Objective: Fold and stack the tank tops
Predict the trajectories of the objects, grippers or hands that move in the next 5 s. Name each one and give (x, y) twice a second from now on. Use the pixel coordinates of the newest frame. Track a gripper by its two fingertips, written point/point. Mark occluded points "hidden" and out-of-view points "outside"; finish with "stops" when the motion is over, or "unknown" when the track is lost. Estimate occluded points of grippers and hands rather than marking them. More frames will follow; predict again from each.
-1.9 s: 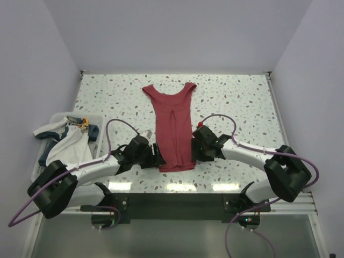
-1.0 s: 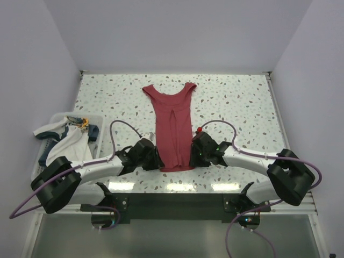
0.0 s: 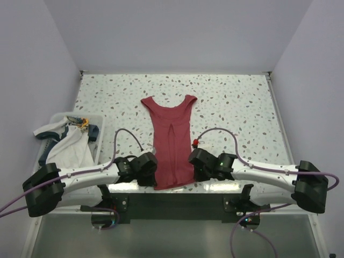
red tank top: (172, 141) (171, 135) (170, 131) (170, 127) (170, 125) stops
robot's left gripper: (156, 184)/(156, 184) (158, 167)/(158, 167) (158, 152)/(158, 152) (158, 134)/(158, 134) (156, 129)/(156, 129) (154, 123)/(158, 122) (152, 122)/(158, 120) (158, 125)/(162, 124) (157, 117)/(161, 115) (151, 113)/(158, 110) (153, 121)/(162, 119)
robot's right gripper: (195, 178)/(195, 178) (188, 166)/(188, 166) (185, 148)/(185, 148) (185, 134)/(185, 134) (185, 127)/(185, 127) (182, 121)/(189, 121) (183, 126)/(189, 126) (180, 122)/(186, 122) (186, 115)/(192, 116) (187, 117)/(193, 118) (183, 121)/(189, 122)

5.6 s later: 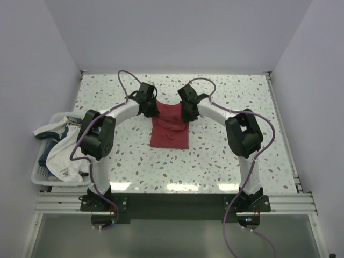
robot's left gripper: (158, 115)/(159, 115) (155, 116)/(161, 115) (156, 117)/(160, 116) (158, 117)/(158, 117) (155, 115)/(155, 115) (152, 113)/(152, 113) (156, 120)/(156, 120) (157, 138)/(157, 138) (157, 137)/(157, 137) (154, 136)/(154, 136) (157, 125)/(157, 125)
robot's right gripper: (185, 121)/(186, 121) (188, 120)/(188, 121) (188, 120)/(188, 120) (188, 120)/(188, 120) (190, 119)/(190, 119) (187, 119)/(194, 120) (183, 116)/(188, 116) (171, 122)/(173, 122) (169, 116)/(174, 117) (177, 108)/(184, 108) (174, 113)/(181, 112)

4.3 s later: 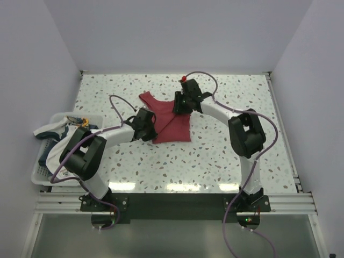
red tank top: (171, 119) (173, 118) (173, 118) (173, 118) (163, 139) (161, 144) (161, 144) (161, 144) (162, 144) stops
robot's left gripper: (156, 137)/(156, 137) (154, 136)/(154, 136) (163, 113)/(164, 112) (160, 120)/(161, 120) (151, 140)/(152, 140) (149, 130)/(154, 129) (168, 123)/(171, 122) (175, 116)/(177, 116) (178, 116)/(181, 116) (182, 117)/(185, 117) (183, 117)/(185, 117)
robot's right gripper: (174, 111)/(180, 112) (175, 110)/(182, 110) (180, 117)/(185, 117) (179, 134)/(185, 133) (174, 164)/(179, 163) (184, 132)/(192, 132) (185, 115)/(192, 116) (185, 111)/(190, 112) (184, 110)/(188, 111) (185, 103)/(191, 105) (196, 116)/(200, 117)

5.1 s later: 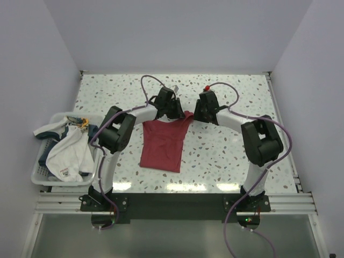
red tank top: (164, 143) (164, 143) (164, 143) (165, 142) (166, 141) (166, 139) (165, 140) (167, 139) (171, 136) stops
robot's left gripper: (183, 117)/(185, 117) (183, 117)/(185, 117) (183, 117)/(186, 116) (185, 117)/(187, 116) (180, 114)/(185, 113) (169, 109)/(173, 108) (162, 117)/(165, 116) (158, 124)/(161, 123) (151, 111)/(156, 109) (145, 107)/(150, 104) (140, 110)/(144, 108)
robot's right gripper: (194, 117)/(199, 119) (193, 117)/(197, 118) (194, 116)/(194, 116) (192, 109)/(192, 109) (193, 108)/(193, 108) (188, 105)/(188, 105) (178, 109)/(178, 109) (184, 111)/(184, 111) (189, 110)/(193, 111) (188, 106)/(194, 107) (159, 100)/(164, 100)

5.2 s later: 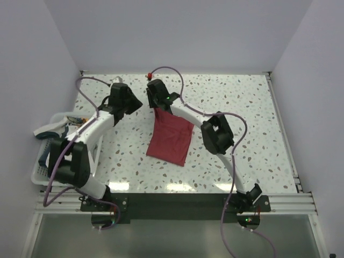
robot's left gripper: (137, 106)/(141, 104) (135, 104)/(139, 101) (136, 107)/(140, 104) (137, 109)/(141, 106) (141, 113)/(145, 110) (151, 109)/(157, 106) (158, 111)/(164, 108) (160, 118)/(166, 116) (162, 110)/(170, 107) (168, 111)/(175, 109) (170, 111)/(178, 110)
robot's right gripper: (152, 102)/(157, 101) (152, 107)/(158, 105) (151, 108)/(156, 106) (155, 108)/(155, 108) (161, 102)/(161, 102) (166, 107)/(166, 107) (173, 103)/(173, 103) (175, 98)/(175, 98) (179, 102)/(179, 102) (179, 102)/(181, 104) (183, 99)/(186, 101)

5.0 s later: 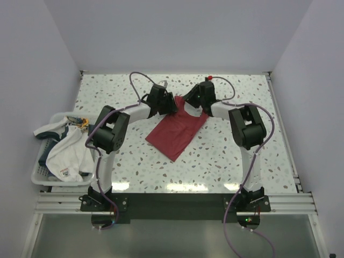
red tank top: (176, 130) (176, 130) (176, 130) (176, 130) (176, 130) (173, 131) (154, 134) (160, 133) (171, 133) (177, 135) (177, 135)
robot's left gripper: (171, 111)/(178, 110) (172, 110)/(179, 109) (153, 102)/(162, 98) (140, 144)/(150, 137) (147, 143)/(155, 136) (152, 139)/(153, 138) (129, 124)/(129, 123) (148, 112)/(149, 112) (180, 115)/(181, 114) (183, 118)/(193, 114) (164, 113)/(169, 111)
robot's right gripper: (183, 98)/(186, 100) (185, 100)/(189, 101) (179, 118)/(185, 118) (169, 154)/(175, 148) (170, 162)/(176, 154) (171, 159)/(171, 159) (133, 157)/(133, 157) (157, 145)/(157, 145) (187, 148)/(187, 148) (199, 150)/(205, 150) (183, 141)/(187, 141)

